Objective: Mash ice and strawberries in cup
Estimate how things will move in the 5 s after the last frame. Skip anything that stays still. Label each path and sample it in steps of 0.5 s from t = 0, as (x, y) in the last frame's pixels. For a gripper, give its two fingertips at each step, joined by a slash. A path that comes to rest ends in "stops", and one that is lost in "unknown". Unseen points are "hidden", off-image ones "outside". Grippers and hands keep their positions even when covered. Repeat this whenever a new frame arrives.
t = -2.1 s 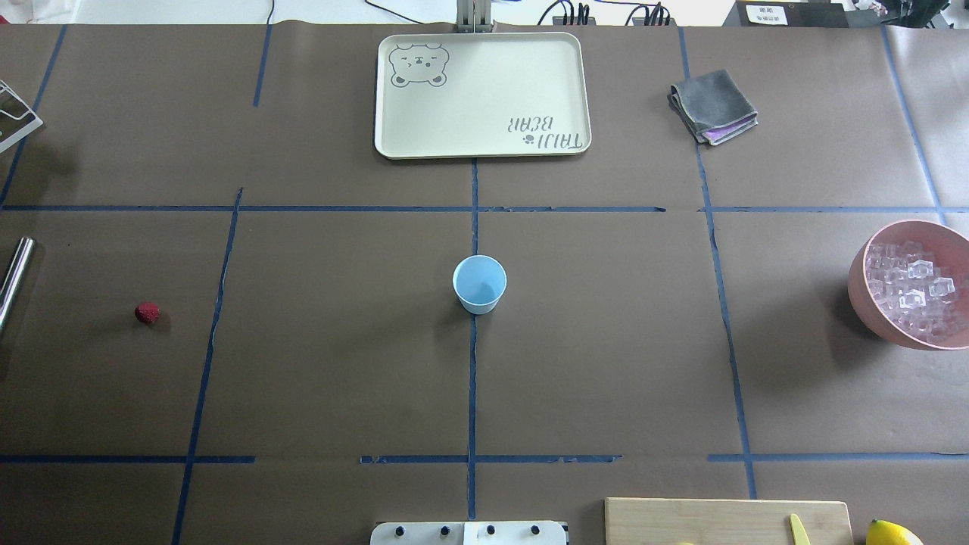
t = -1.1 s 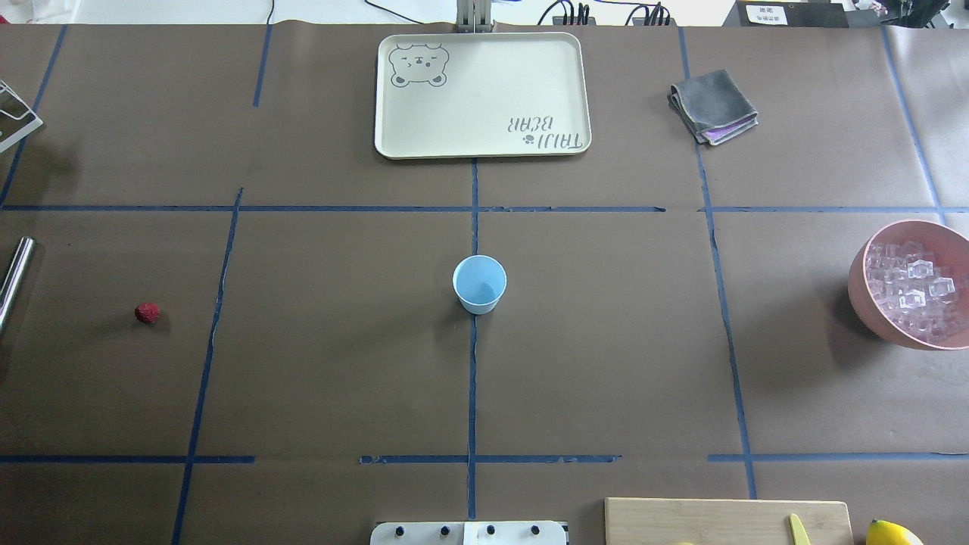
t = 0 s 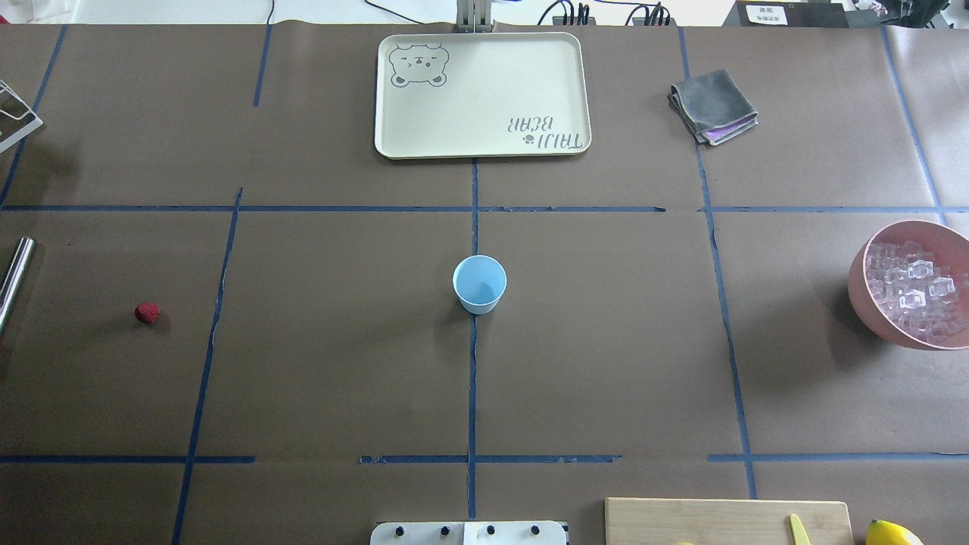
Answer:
clear ice cube: (911, 300) (911, 300) (911, 300) (911, 300) (911, 300) (911, 300) (886, 276) (826, 217) (628, 232) (488, 259) (470, 274)
robot's right gripper: outside (930, 281)/outside (911, 297)/(967, 316) (896, 291)/(948, 308) (897, 292)/(933, 304) (898, 294)/(927, 305) (895, 289)/(909, 294) (850, 213)/(862, 220) (618, 223)/(630, 232) (474, 252)/(485, 260) (463, 266)/(475, 274)

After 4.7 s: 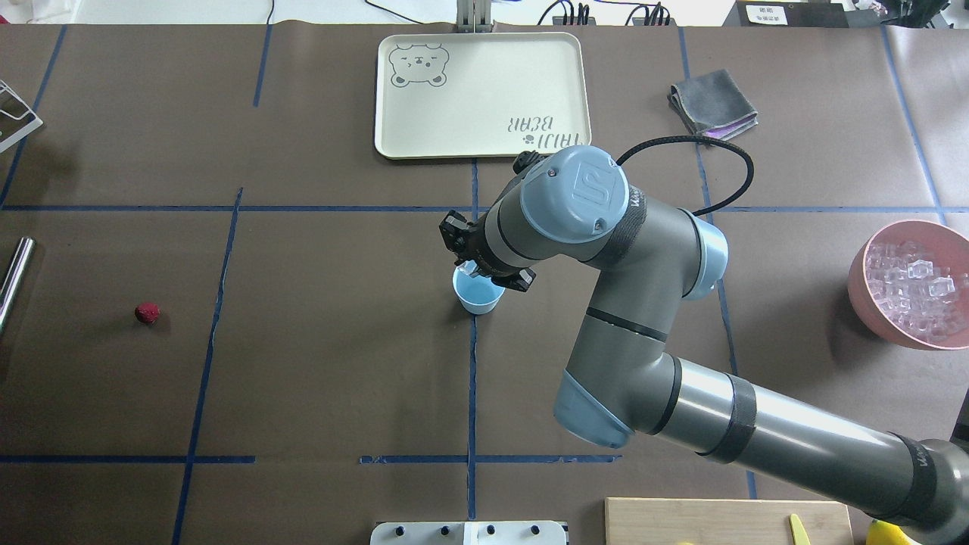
clear ice cube: (468, 269) (472, 279) (483, 292) stops
clear ice cube: (940, 288) (940, 288) (940, 288) hidden (940, 288) (940, 288) (940, 288) (938, 289) (930, 292) (927, 292) (875, 280)
robot's right gripper: (463, 260)/(474, 269) (466, 270)/(479, 279) (466, 259)/(502, 286) (593, 223)/(633, 247) (781, 241)/(829, 249) (903, 275)/(955, 268) (920, 288)/outside (920, 294)/outside (922, 297)/(960, 290) (925, 296)/(938, 294) (894, 284)/(908, 283)

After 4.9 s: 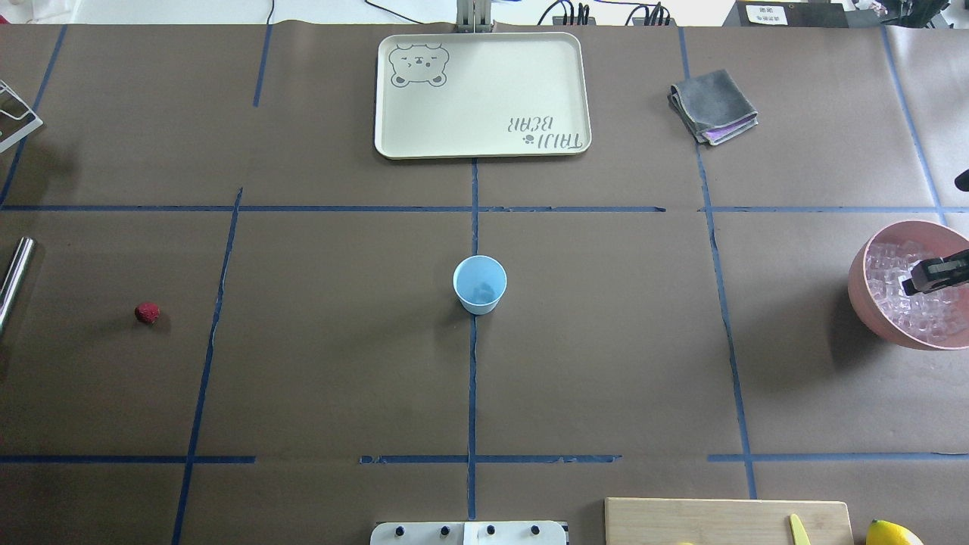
clear ice cube: (910, 286) (767, 263) (601, 263) (486, 281) (477, 289) stops
robot's right gripper: (906, 289)/(919, 287) (805, 251)/(818, 254) (593, 260)/(606, 266) (485, 282)/(498, 289) (477, 281)/(491, 288) (470, 264)/(519, 288) (631, 222)/(685, 246) (826, 231)/(886, 241) (896, 257)/(957, 260) (902, 266)/(963, 268) (898, 266)/(958, 268)

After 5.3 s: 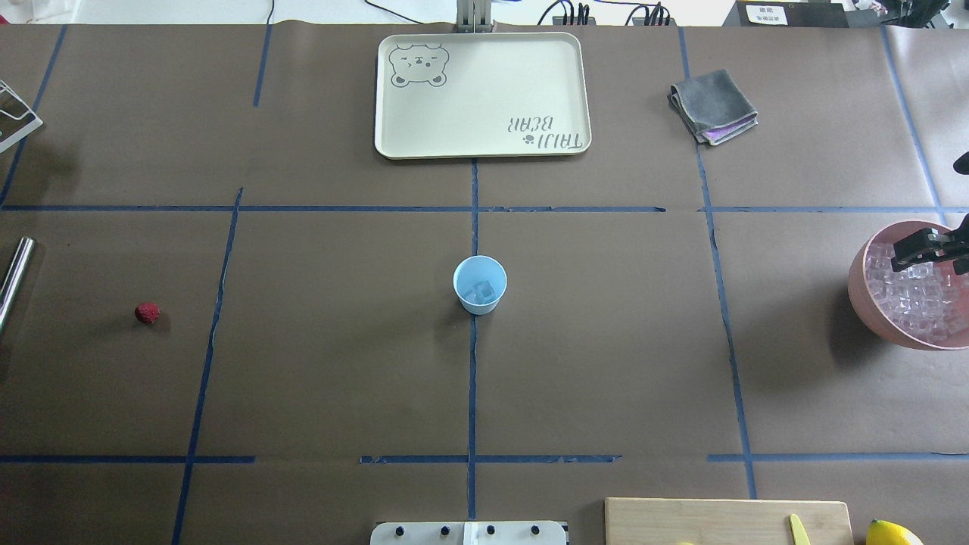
clear ice cube: (919, 269) (917, 273) (907, 271) (847, 254) (740, 225) (573, 248) (480, 272) (474, 281) (474, 287) stops
robot's right gripper: (894, 266)/(953, 268) (896, 269)/(941, 270) (901, 273)/(916, 274) (871, 249)/(885, 250) (749, 215)/(763, 221) (551, 247)/(564, 255) (468, 267)/(480, 275) (468, 271)/(481, 279) (459, 261)/(505, 290) (530, 217)/(585, 251) (668, 171)/(736, 195)

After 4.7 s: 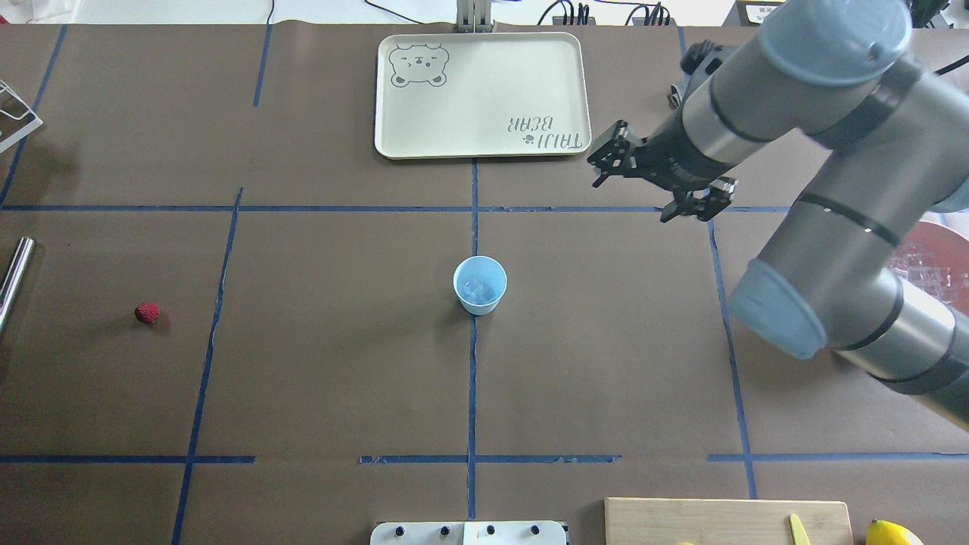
red strawberry: (147, 313) (147, 313) (147, 313) (147, 313) (147, 313) (147, 313) (147, 313) hidden (301, 255) (435, 267) (478, 281)
robot's left gripper: outside outside/(30, 278) (80, 293)/(134, 294) (111, 300)/(165, 299) (118, 308)/(171, 308) (121, 313)/(174, 314) (128, 316)/(172, 316) (161, 308)/(179, 308) (296, 255)/(313, 251) (444, 274)/(462, 267) (469, 273)/(488, 266)
robot's right gripper: (595, 186)/(656, 218) (729, 165)/(802, 181) (805, 163)/(879, 172) (826, 166)/(900, 174) (827, 168)/(900, 176) (827, 169)/(900, 176) stops

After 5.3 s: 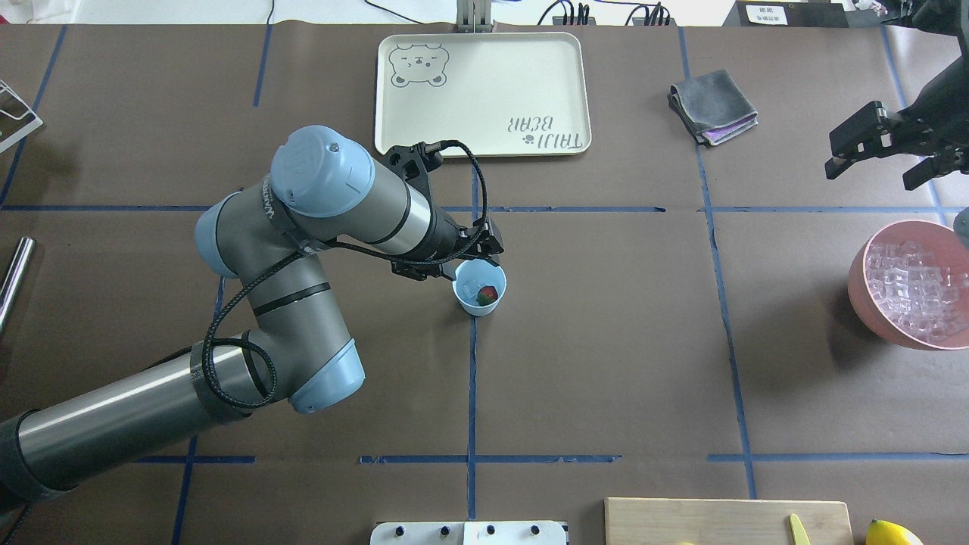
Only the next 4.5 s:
robot's left gripper: (461, 275)/(496, 263) (422, 247)/(466, 230) (242, 207)/(284, 198) (52, 212)/(93, 215) outside/(31, 256) outside/(23, 271) outside/(29, 276) outside/(36, 281) outside/(38, 285) (8, 288)/(32, 288)
robot's right gripper: (829, 174)/(901, 184) (850, 162)/(922, 170) (907, 142)/outside stops

